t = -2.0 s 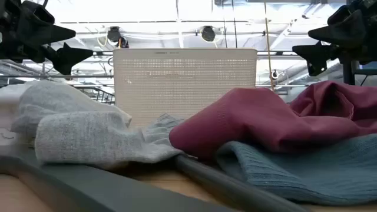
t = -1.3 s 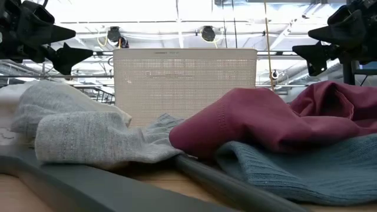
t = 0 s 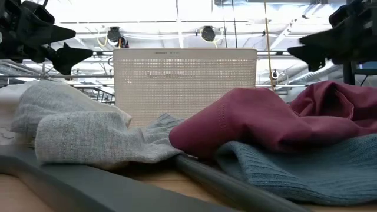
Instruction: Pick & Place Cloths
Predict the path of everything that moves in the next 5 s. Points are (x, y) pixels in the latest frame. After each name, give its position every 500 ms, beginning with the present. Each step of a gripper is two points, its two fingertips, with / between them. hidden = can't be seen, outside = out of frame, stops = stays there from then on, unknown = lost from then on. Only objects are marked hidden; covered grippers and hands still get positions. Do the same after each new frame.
robot's left gripper: (93, 51)/(74, 33) (93, 51)/(74, 33) (97, 54)/(89, 46) (97, 47)/(91, 39) (94, 30)/(86, 13) (94, 31)/(86, 12) (94, 32)/(86, 11) (94, 32)/(86, 11) (94, 32)/(86, 11) (94, 32)/(86, 12) (96, 36)/(88, 17)
robot's right gripper: (297, 50)/(288, 58) (292, 35)/(286, 53) (290, 30)/(289, 46) (292, 27)/(291, 43) (295, 15)/(290, 32) (307, 13)/(302, 23) (350, 39)/(349, 40) outside/(376, 60) outside/(375, 88) outside/(367, 120) outside/(368, 132)

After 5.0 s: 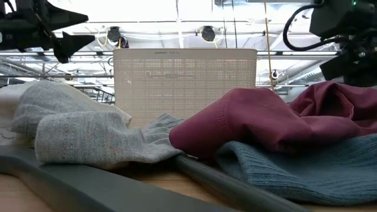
robot's right gripper: outside/(368, 132) outside outside outside outside outside outside outside outside (191, 5)/(191, 6) (186, 51)/(186, 52)

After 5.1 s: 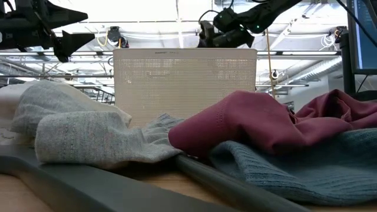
robot's left gripper: (95, 35)/(87, 15) (95, 35)/(87, 15) (95, 35)/(87, 15) (95, 35)/(87, 15) (95, 35)/(87, 14) (95, 34)/(86, 10) (93, 28)/(83, 3) (92, 25)/outside (89, 18)/outside (84, 7)/outside outside
robot's right gripper: (187, 58)/(187, 59) (198, 81)/(199, 81) (198, 94)/(199, 95) (201, 100)/(203, 101) (197, 99)/(203, 101) (199, 63)/(204, 68) (213, 21)/(217, 27) (227, 5)/(228, 11) outside outside outside

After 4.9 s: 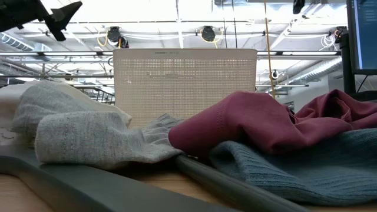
robot's left gripper: (81, 0)/outside (106, 16)/outside (115, 23)/outside (74, 51)/(83, 24) (75, 54)/(87, 29) (53, 81)/(69, 70) (41, 82)/(67, 76) (34, 104)/(65, 99) (28, 142)/(60, 135) (35, 143)/(50, 141) (52, 138)/(54, 137)

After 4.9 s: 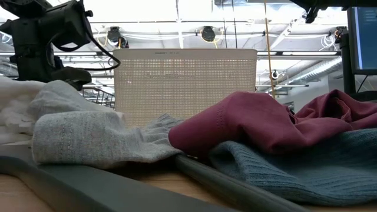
cream and grey cloth: (54, 112) (61, 107) (93, 73) (126, 40) (158, 7) (181, 18) (204, 28) hidden hidden hidden hidden
robot's left gripper: (51, 140)/(54, 140) (73, 100)/(75, 99) (93, 29)/(94, 27) outside outside outside (196, 10)/(197, 8) (196, 60)/(197, 58) (175, 89)/(177, 88) (166, 97)/(173, 95) (159, 73)/(173, 65)

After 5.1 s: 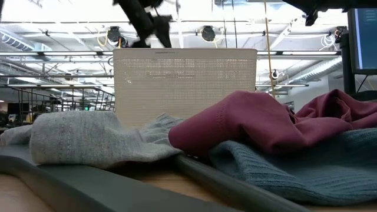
speckled grey socks: (97, 140) (97, 140) (97, 140) (97, 140) (97, 140) (96, 139) (93, 139) (93, 139) (98, 137) (137, 84) (144, 22)
robot's left gripper: (159, 61)/(172, 51) (161, 9)/outside (169, 15)/outside (171, 54)/(182, 36) (157, 88)/(174, 75) (142, 109)/(157, 103) (151, 127)/(171, 127) (146, 145)/(163, 145) (161, 135)/(162, 134) (163, 42)/(163, 41) outside
robot's right gripper: outside outside outside/(282, 0) (282, 1)/(282, 1) (283, 23)/(283, 23) (294, 25)/(294, 26) stops

